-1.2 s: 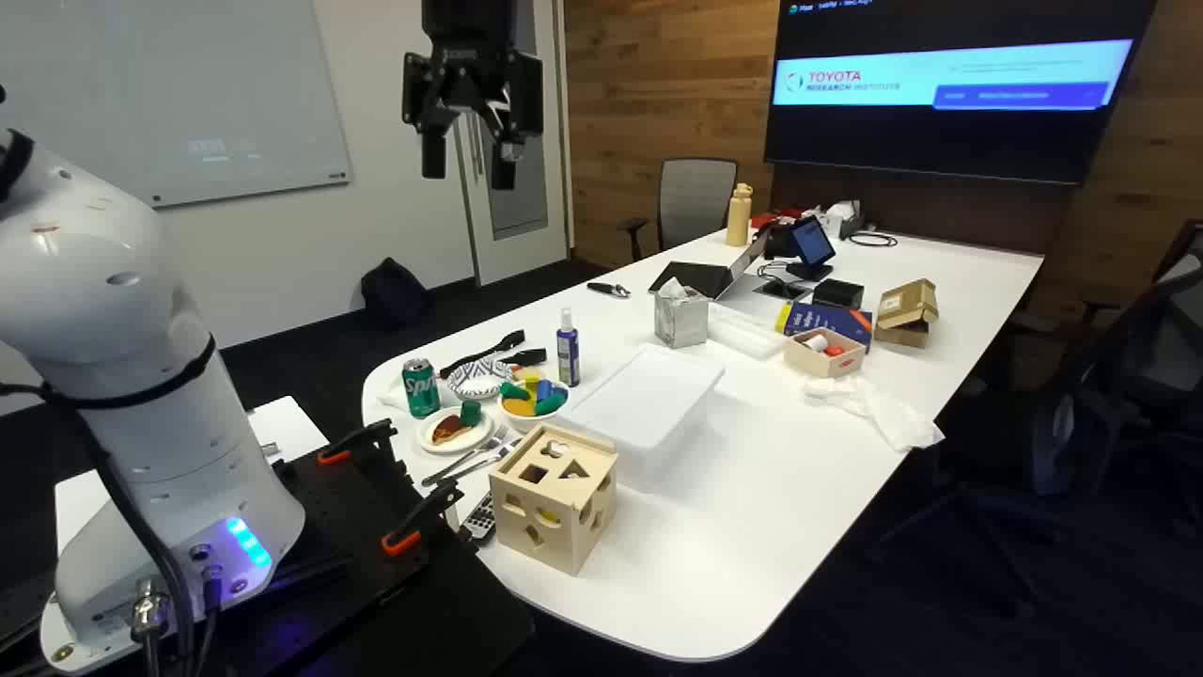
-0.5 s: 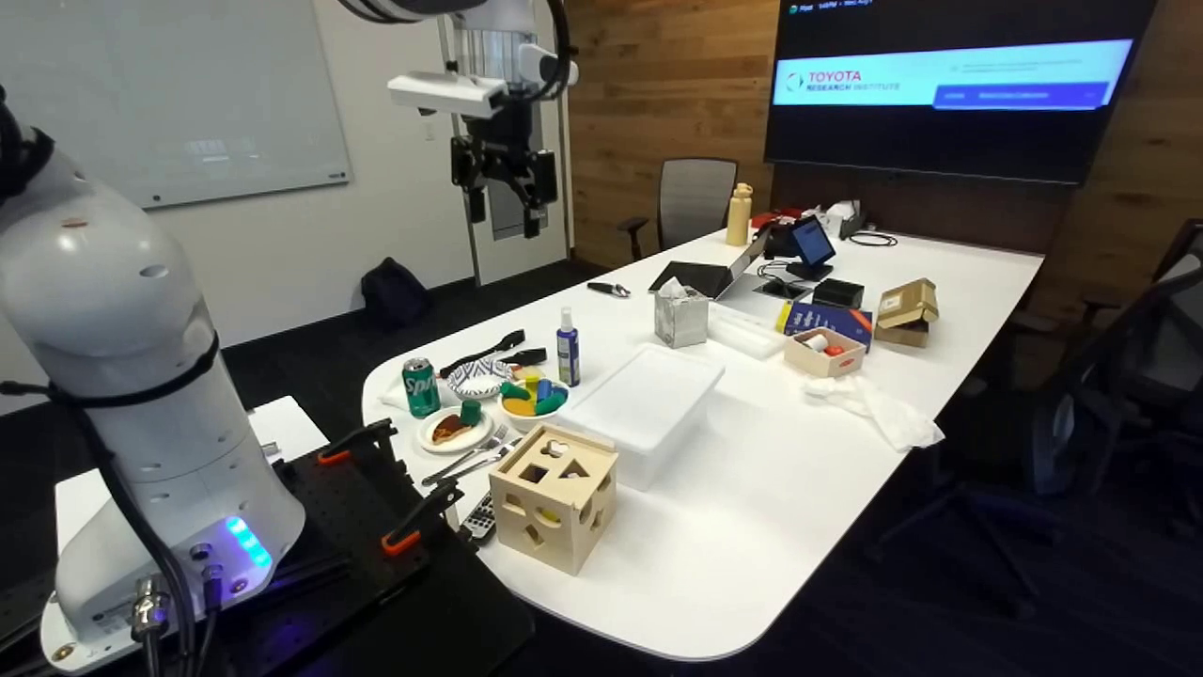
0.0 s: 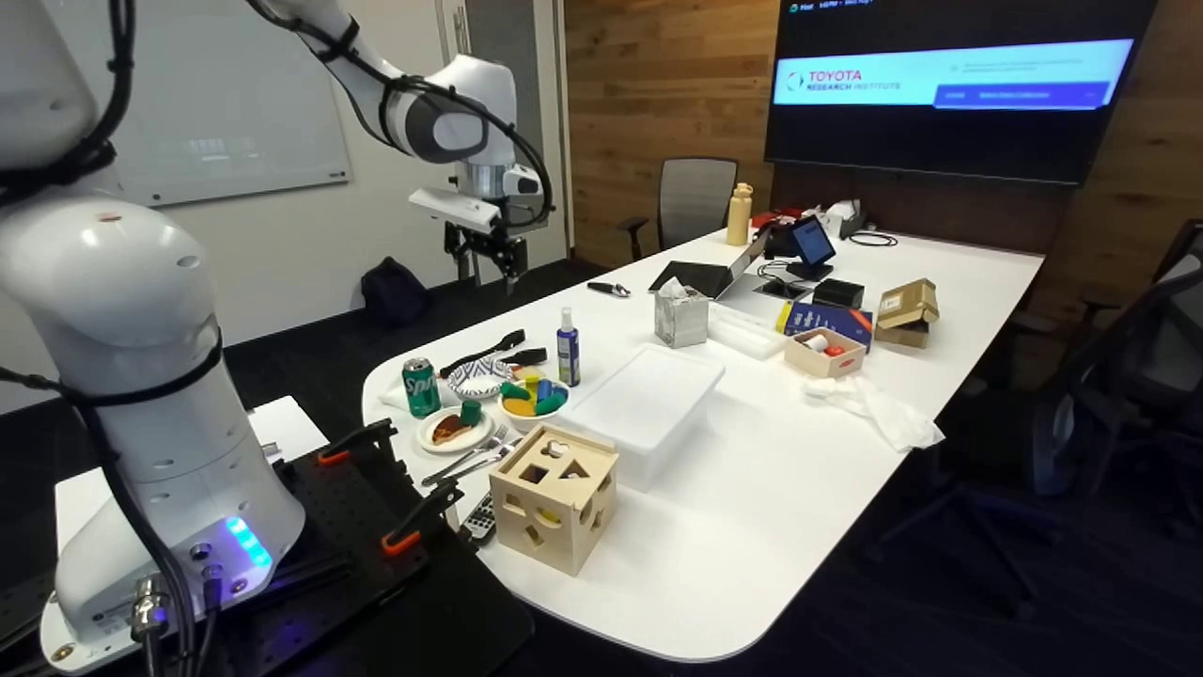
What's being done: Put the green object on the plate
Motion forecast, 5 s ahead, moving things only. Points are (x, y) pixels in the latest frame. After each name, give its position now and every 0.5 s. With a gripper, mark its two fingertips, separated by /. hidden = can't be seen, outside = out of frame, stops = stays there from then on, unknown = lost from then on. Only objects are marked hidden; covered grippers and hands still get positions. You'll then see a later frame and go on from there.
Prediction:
green block: (515, 391) (515, 391) (515, 391) (515, 391) (515, 391) (515, 391) (515, 391) (515, 391) (509, 388) (488, 376) (467, 364)
gripper: (508, 292)/(467, 278) (504, 353)/(471, 340) (533, 383)/(510, 372) (537, 373)/(519, 361) (522, 385)/(507, 372) (515, 390)/(502, 376) (519, 394)/(505, 379) (516, 396)/(509, 389) (515, 393)/(509, 387) (512, 379)/(506, 372) (476, 364)/(469, 356)

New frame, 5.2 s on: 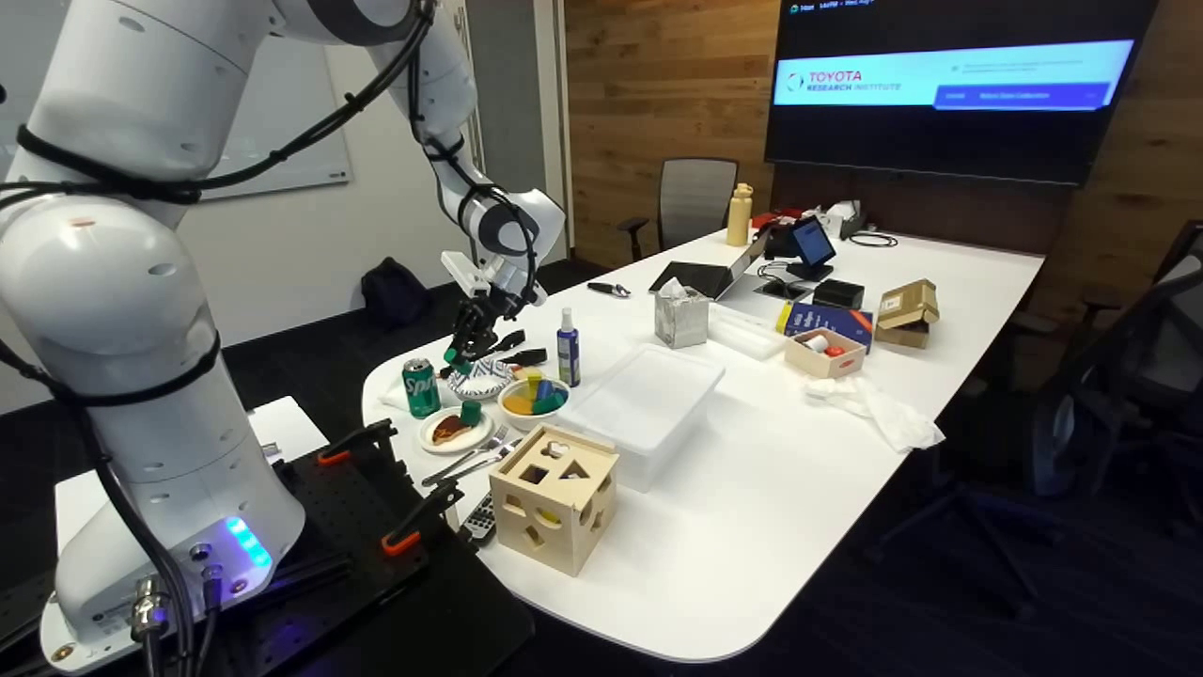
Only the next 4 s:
green block: (459, 359) (447, 378) (443, 395) (453, 407) (463, 414) (468, 418) stops
gripper: (459, 364)/(453, 355) (445, 383)/(441, 373) (446, 402)/(442, 392) (451, 410)/(447, 400) (466, 421)/(461, 411) (470, 422)/(464, 413) (476, 422)/(468, 412) (487, 423)/(469, 400) (496, 414)/(475, 390)

